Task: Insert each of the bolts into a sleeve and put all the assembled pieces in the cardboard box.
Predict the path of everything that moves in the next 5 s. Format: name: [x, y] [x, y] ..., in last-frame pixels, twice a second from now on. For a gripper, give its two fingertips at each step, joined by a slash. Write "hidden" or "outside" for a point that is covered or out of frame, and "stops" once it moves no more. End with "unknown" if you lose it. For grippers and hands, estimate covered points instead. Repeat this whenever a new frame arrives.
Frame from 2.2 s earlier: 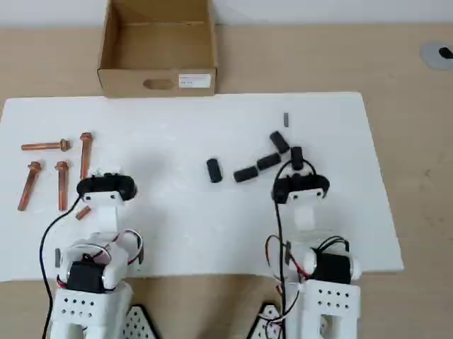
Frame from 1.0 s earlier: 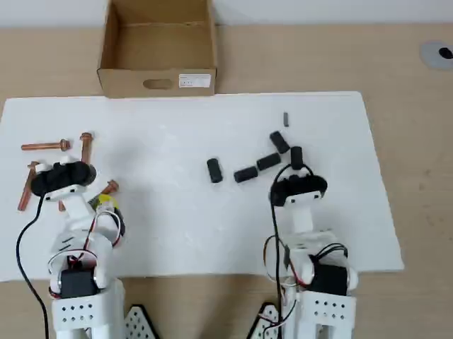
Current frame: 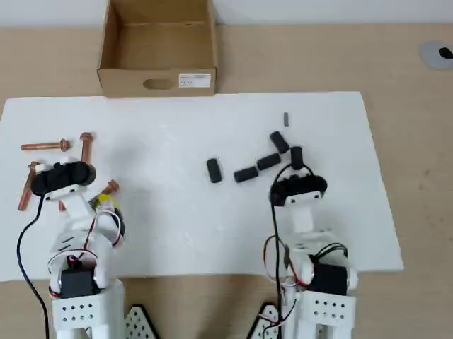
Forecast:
left gripper: [97, 197]/[103, 196] [97, 197]/[103, 196] [97, 197]/[103, 196] [97, 197]/[103, 196] [96, 198]/[103, 196] [95, 196]/[101, 195] [87, 187]/[93, 186] [79, 177]/[86, 177] [83, 181]/[99, 177] [89, 189]/[113, 182] [90, 190]/[116, 184]
right gripper: [297, 197]/[304, 197] [297, 197]/[304, 197] [297, 197]/[304, 197] [302, 191]/[310, 190] [308, 182]/[318, 182] [313, 174]/[325, 173] [314, 165]/[328, 164] [314, 157]/[330, 155] [312, 160]/[331, 158] [300, 162]/[321, 160] [294, 162]/[316, 159]

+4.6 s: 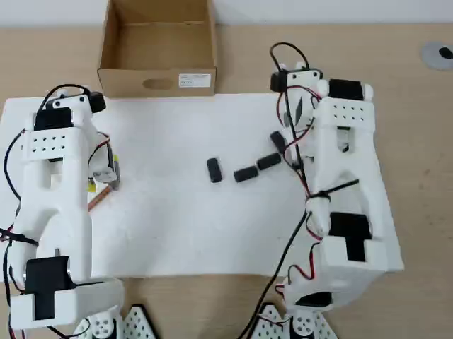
black sleeve: [297, 158] [297, 158] [297, 158] [297, 158] [297, 159] [298, 161] [301, 162] [308, 161] [314, 161] stops
left gripper: [90, 190]/[115, 184] [90, 190]/[116, 184] [91, 191]/[116, 184] [91, 191]/[116, 184] [91, 191]/[116, 184] [91, 191]/[116, 184] [87, 188]/[111, 182] [77, 183]/[98, 175] [67, 177]/[85, 169] [60, 171]/[78, 162] [57, 163]/[79, 155]
right gripper: [297, 162]/[319, 160] [293, 162]/[315, 159] [290, 161]/[311, 157] [291, 159]/[311, 156] [291, 161]/[307, 157] [291, 163]/[306, 159] [294, 164]/[308, 160] [301, 163]/[314, 160] [307, 163]/[321, 159] stops

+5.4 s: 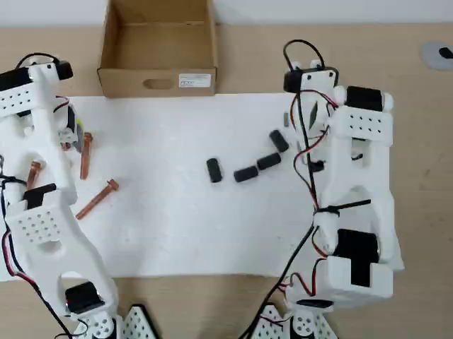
copper bolt: [86, 155] [86, 155] [86, 155] [87, 155] [85, 152] [72, 136] [60, 139] [57, 161] [65, 166] [81, 170] [116, 163]
black sleeve: [316, 162] [316, 162] [316, 162] [316, 162] [318, 160] [323, 150] [327, 143] hidden [312, 146] [272, 147] hidden
left gripper: [57, 155]/[80, 148] [62, 156]/[84, 149] [68, 157]/[89, 150] [77, 154]/[91, 149] [81, 147]/[90, 145] [68, 131]/[77, 129] [55, 131]/[66, 129] [50, 150]/[61, 145] [55, 157]/[66, 149] [70, 162]/[80, 153] [103, 158]/[112, 150]
right gripper: [309, 164]/[323, 160] [309, 164]/[323, 161] [309, 164]/[323, 161] [309, 165]/[323, 161] [310, 163]/[325, 159] [316, 152]/[331, 148] [323, 145]/[339, 141] [326, 146]/[342, 142] [305, 150]/[321, 145] [265, 153]/[280, 145] [239, 170]/[253, 161]

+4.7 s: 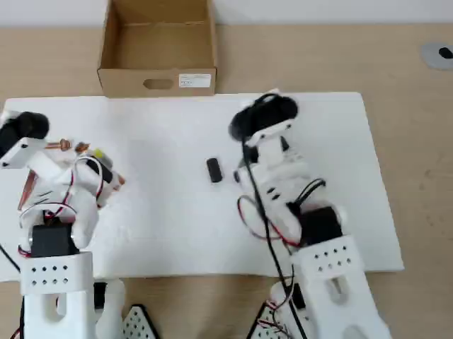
copper bolt: [101, 164] [126, 163] [146, 166] [153, 163] [164, 164] [175, 176] [179, 180] [184, 184] [192, 193] [199, 202] hidden
black sleeve: [255, 156] hidden [223, 191] [214, 200] [207, 207] [207, 204] [207, 204] [208, 205] hidden hidden hidden
left gripper: [87, 158]/[96, 150] [114, 158]/[123, 150] [135, 162]/[145, 154] [142, 159]/[152, 152] [152, 160]/[163, 152] [163, 169]/[173, 162] [167, 173]/[178, 166] [171, 177]/[183, 169] [175, 182]/[191, 180] [179, 188]/[199, 190] [177, 186]/[200, 190]
right gripper: [248, 161]/[263, 153] [233, 176]/[246, 167] [221, 191]/[234, 181] [209, 207]/[221, 196] [203, 214]/[214, 202] stops

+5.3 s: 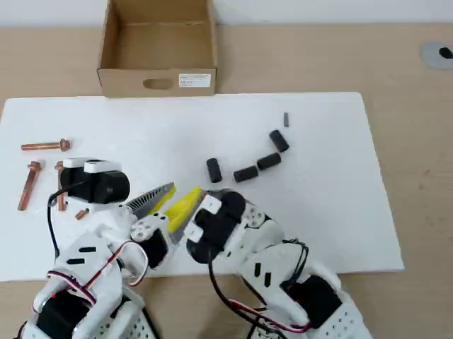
copper bolt: hidden [214, 208] hidden hidden [215, 57] hidden hidden hidden [202, 33] stops
black sleeve: hidden hidden hidden [234, 93] [218, 61] hidden hidden hidden hidden [204, 43] [204, 43]
left gripper: [174, 184]/[199, 188] [138, 165]/[144, 166] [123, 176]/[129, 177] [108, 188]/[115, 187] [106, 191]/[113, 190] stops
right gripper: [202, 211]/[214, 199] [209, 214]/[221, 202] [217, 161]/[230, 151] [226, 108]/[239, 100] [208, 60]/[221, 53] [193, 39]/[205, 30] [185, 40]/[200, 24] [187, 41]/[204, 24] [198, 47]/[215, 33] [218, 69]/[236, 56] [231, 136]/[251, 126]

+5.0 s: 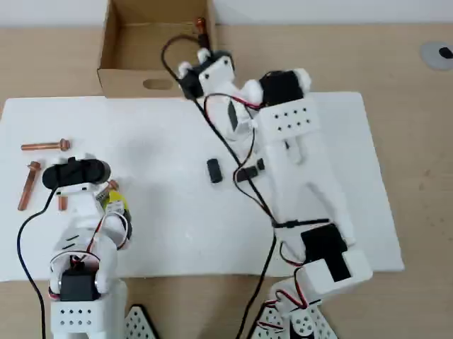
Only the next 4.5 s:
black sleeve: [214, 170] [214, 170] [214, 170] [214, 170] [214, 170] [212, 171] [208, 173] [208, 174] [202, 157] hidden
right gripper: [231, 136]/[251, 126] [229, 165]/[251, 155] [209, 170]/[231, 159] [200, 174]/[222, 163] [198, 178]/[221, 168] [196, 177]/[218, 168] [196, 177]/[215, 170] [201, 177]/[215, 171] [194, 162]/[209, 155] [219, 149]/[233, 142]

